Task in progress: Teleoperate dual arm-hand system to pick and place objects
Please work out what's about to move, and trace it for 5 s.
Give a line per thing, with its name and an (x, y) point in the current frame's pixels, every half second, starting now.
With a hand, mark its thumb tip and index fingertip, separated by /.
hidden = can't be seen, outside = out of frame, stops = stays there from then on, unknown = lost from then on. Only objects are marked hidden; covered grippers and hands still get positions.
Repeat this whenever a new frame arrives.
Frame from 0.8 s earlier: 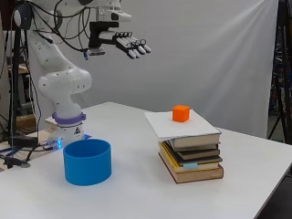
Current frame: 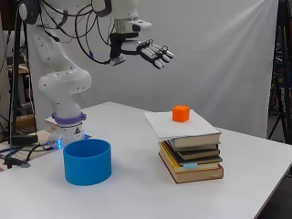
orange cube: (181, 114) (181, 114) (179, 111) (169, 96) (159, 81) (142, 73) (99, 93) (89, 112) (83, 153) (82, 162) (82, 162)
white paper sheets: (181, 125) (181, 125) (180, 125) (178, 124) (176, 124) stops
five-fingered robot hand: (161, 55)/(176, 58) (175, 82)/(190, 85) (185, 102)/(199, 104) (177, 92)/(185, 92) (169, 81)/(171, 80) (154, 76)/(151, 75) (112, 93)/(107, 95) (101, 109)/(95, 114) (108, 114)/(97, 125) (126, 98)/(121, 107) (146, 77)/(150, 83)

